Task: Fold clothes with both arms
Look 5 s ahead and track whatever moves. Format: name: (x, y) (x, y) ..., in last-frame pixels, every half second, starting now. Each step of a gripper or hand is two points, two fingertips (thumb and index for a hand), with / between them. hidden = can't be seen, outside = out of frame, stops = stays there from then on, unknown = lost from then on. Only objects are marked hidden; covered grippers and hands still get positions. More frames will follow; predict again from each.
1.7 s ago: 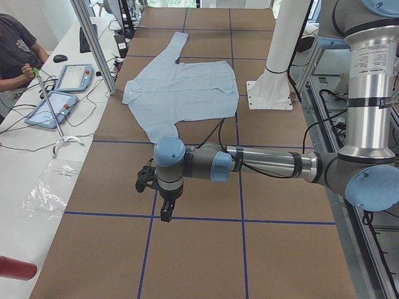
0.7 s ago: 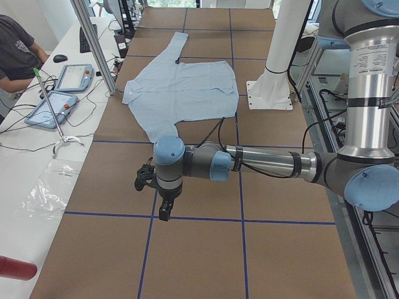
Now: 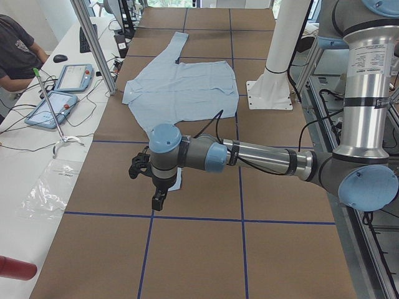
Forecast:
robot's left gripper: (159, 207)/(168, 187) (148, 192)/(160, 173) (140, 172)/(154, 155) (139, 163)/(155, 148) (148, 141)/(165, 129) (153, 133)/(167, 120) (154, 126)/(166, 112) (155, 122)/(166, 108) (154, 120)/(166, 106) stops
robot's right gripper: (194, 7)/(194, 3) (191, 10)/(189, 6) (188, 14)/(186, 9) (187, 17)/(184, 12) (187, 19)/(184, 14) (187, 22)/(184, 17) (185, 30)/(182, 25) (182, 32)/(181, 27) (183, 34)/(182, 29) (186, 35)/(185, 31) (187, 37)/(186, 34)

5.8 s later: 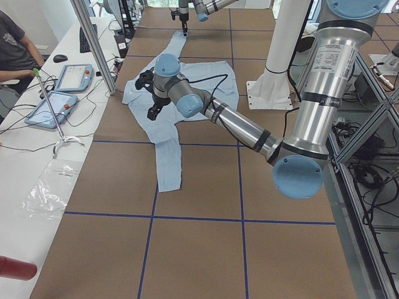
robot's left gripper: (154, 119)/(165, 105) (153, 118)/(165, 105) (153, 119)/(165, 106) (155, 131)/(166, 117) (156, 160)/(164, 145) (155, 171)/(163, 155) (156, 172)/(164, 157) (157, 172)/(165, 157) (158, 181)/(165, 165) (167, 187)/(169, 171) (173, 190)/(174, 176)
robot's right gripper: (185, 37)/(185, 35) (183, 33)/(183, 33) (177, 37)/(177, 36) (170, 52)/(170, 52) (167, 66)/(167, 66) (167, 86)/(167, 86) (170, 98)/(170, 98) (171, 103)/(168, 98) (173, 97)/(171, 90) (177, 78)/(176, 70) (180, 64)/(179, 57)

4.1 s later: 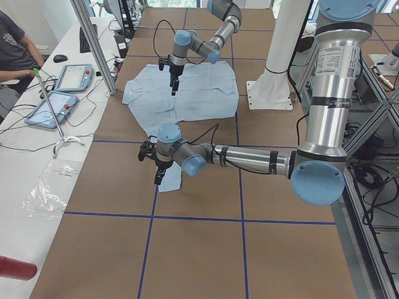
light blue long-sleeved shirt: (178, 103) (178, 103) (178, 103) (178, 103) (178, 103) (178, 102) (178, 101) (179, 98) (179, 95) stops
robot's left gripper: (159, 183)/(165, 167) (168, 187)/(170, 171) (174, 191)/(174, 176) (175, 191)/(175, 181) (176, 190)/(176, 183) (176, 185)/(176, 185) (176, 165)/(176, 164) (167, 124)/(167, 124) (163, 97)/(163, 97) (164, 78)/(164, 78) (165, 68)/(165, 68)
robot's right gripper: (173, 95)/(172, 87) (177, 74)/(177, 67) (180, 63)/(179, 56) (181, 63)/(180, 56) (181, 63)/(180, 56) (181, 63)/(180, 56) (182, 62)/(181, 55) (186, 56)/(185, 48) (194, 48)/(193, 41) (200, 42)/(199, 35) (202, 41)/(200, 34)

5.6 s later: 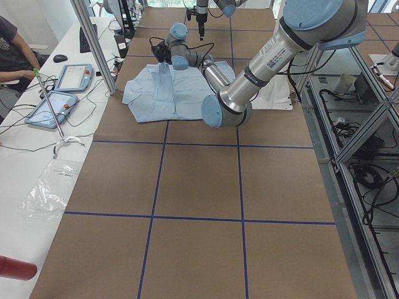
hand on the left: (36, 70)/(38, 75) (37, 68)/(40, 72) (38, 65)/(41, 68) (39, 63)/(43, 65) (38, 65)/(41, 68) (37, 67)/(40, 71) stops
robot's left gripper: (163, 60)/(163, 60) (166, 61)/(166, 61) (175, 68)/(174, 67) (180, 70)/(177, 62) (184, 75)/(180, 62) (194, 83)/(191, 69) (199, 81)/(196, 67) stops
robot's right gripper: (201, 41)/(200, 34) (201, 42)/(200, 35) (201, 42)/(200, 35) (200, 41)/(199, 34) (199, 42)/(198, 36) (207, 51)/(207, 45) (220, 61)/(220, 54) (223, 64)/(222, 59) (223, 65)/(223, 60) stops

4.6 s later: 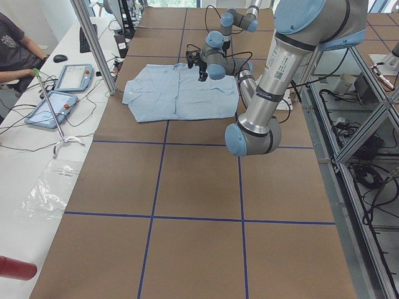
hand on the left: (36, 69)/(39, 73) (36, 69)/(39, 73) (36, 70)/(39, 73) (34, 63)/(38, 66) (30, 49)/(36, 52) outside outside outside outside outside outside
robot's left gripper: (199, 80)/(197, 66) (200, 84)/(197, 70) (217, 95)/(213, 83) (229, 111)/(225, 101) (233, 116)/(229, 106) (235, 118)/(230, 108) (236, 118)/(232, 109) (235, 117)/(232, 111) (234, 117)/(231, 112) (233, 118)/(231, 113) (232, 114)/(232, 114)

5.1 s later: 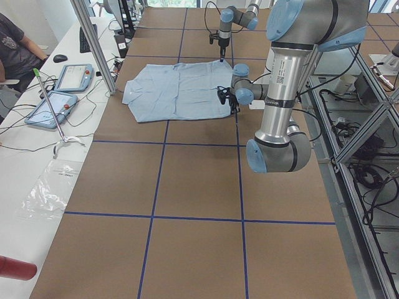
light blue long-sleeved shirt: (180, 92) (179, 91) (177, 91) (173, 91) (170, 90) (166, 90) (161, 91) (158, 91) stops
robot's left gripper: (232, 113)/(232, 113) (231, 108)/(231, 108) (226, 108)/(226, 108) (219, 103)/(219, 103) (210, 95)/(210, 95) (196, 89)/(196, 89) (172, 93)/(172, 93) (154, 98)/(154, 98) (149, 103)/(149, 103) (147, 103)/(147, 103) (147, 108)/(145, 100)
robot's right gripper: (221, 62)/(221, 62) (219, 61)/(219, 61) (213, 57)/(213, 57) (209, 54)/(209, 54) (199, 50)/(199, 50) (184, 46)/(184, 46) (167, 47)/(167, 47) (157, 47)/(157, 47) (154, 48)/(154, 48) (152, 50)/(152, 50) (150, 53)/(152, 52)

